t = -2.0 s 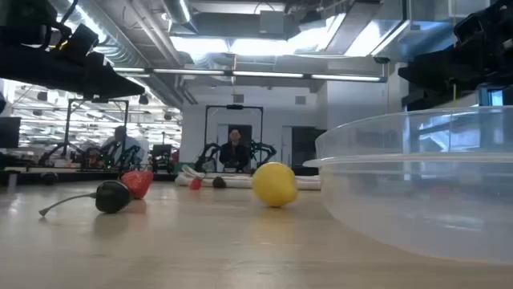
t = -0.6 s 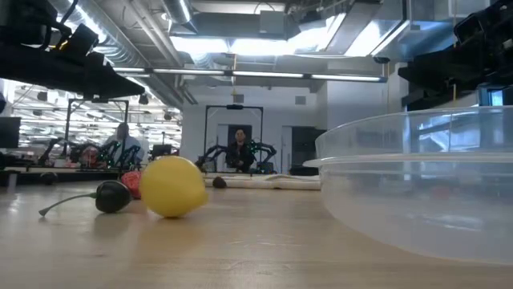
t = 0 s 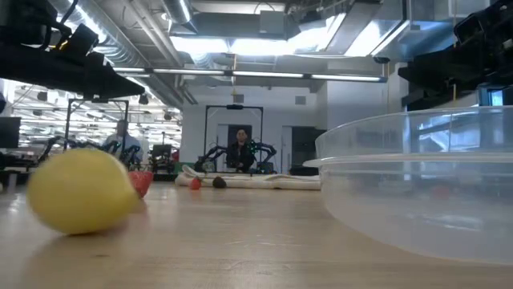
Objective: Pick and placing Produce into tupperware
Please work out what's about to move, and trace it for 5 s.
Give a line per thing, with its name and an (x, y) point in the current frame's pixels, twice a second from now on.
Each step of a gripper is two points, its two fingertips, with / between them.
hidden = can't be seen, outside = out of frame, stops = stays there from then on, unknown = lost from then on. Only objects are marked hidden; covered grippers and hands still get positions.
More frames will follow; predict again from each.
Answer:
yellow lemon: (81, 192) hidden hidden hidden hidden hidden hidden hidden (1, 185) hidden hidden
robot's right gripper: (416, 67)/(400, 77) (416, 67)/(400, 77) (416, 73)/(400, 83) (416, 73)/(400, 83) (416, 73)/(400, 83) (416, 70)/(400, 81) (416, 64)/(400, 78) (412, 59)/(399, 75) (414, 57)/(397, 75) (416, 53)/(397, 78) (398, 85)/(392, 105)

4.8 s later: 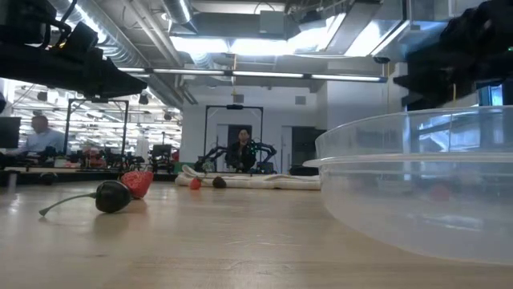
robot's right gripper: (405, 68)/(394, 89) (398, 99)/(391, 115) (415, 148)/(425, 159) (436, 201)/(447, 199) (433, 206)/(443, 203) (430, 205)/(442, 203) (429, 205)/(442, 203) (431, 205)/(444, 203) (435, 214)/(447, 210) (441, 221)/(451, 216) (444, 220)/(450, 217)

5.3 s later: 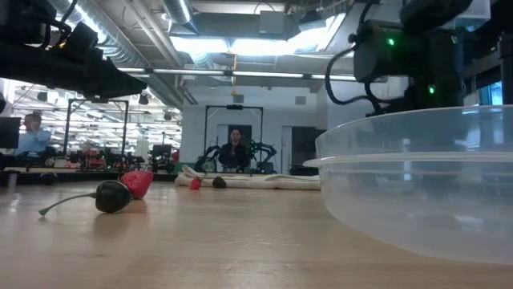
red strawberry: hidden (368, 104) (375, 111) (402, 195) (403, 197) (398, 197) (386, 197) (365, 196) (357, 195) stops
robot's right gripper: (432, 202)/(436, 200) (363, 105)/(363, 114) (379, 130)/(368, 140) (415, 225)/(400, 224) (416, 225)/(400, 224) (417, 225)/(399, 224) (461, 168)/(435, 170) outside outside outside outside

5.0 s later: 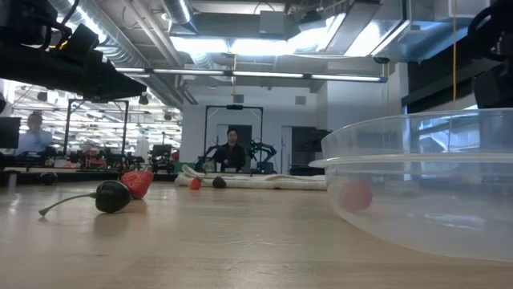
red cherry: hidden hidden hidden hidden hidden (439, 55) (440, 101) (441, 148) (441, 186) (440, 190) (439, 194)
robot's right gripper: outside outside outside outside outside (439, 67)/(427, 77) (434, 154)/(418, 159) (459, 213)/(441, 213) (460, 213)/(442, 213) (467, 213)/(437, 213) (502, 135)/(466, 144)

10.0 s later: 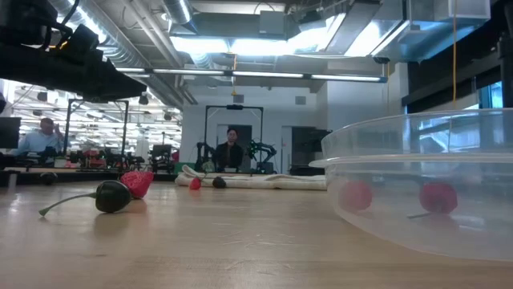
small dark berry: hidden hidden (459, 132) (468, 168) (467, 168) (467, 168) (469, 174) (475, 202) (460, 201) (478, 204) (473, 204)
robot's right gripper: outside (510, 102)/(497, 103) (469, 164)/(457, 164) (481, 190)/(468, 189) (483, 187)/(462, 186) (483, 188)/(461, 186) (485, 188)/(462, 186) (495, 190)/(457, 187) outside/(494, 148) outside outside

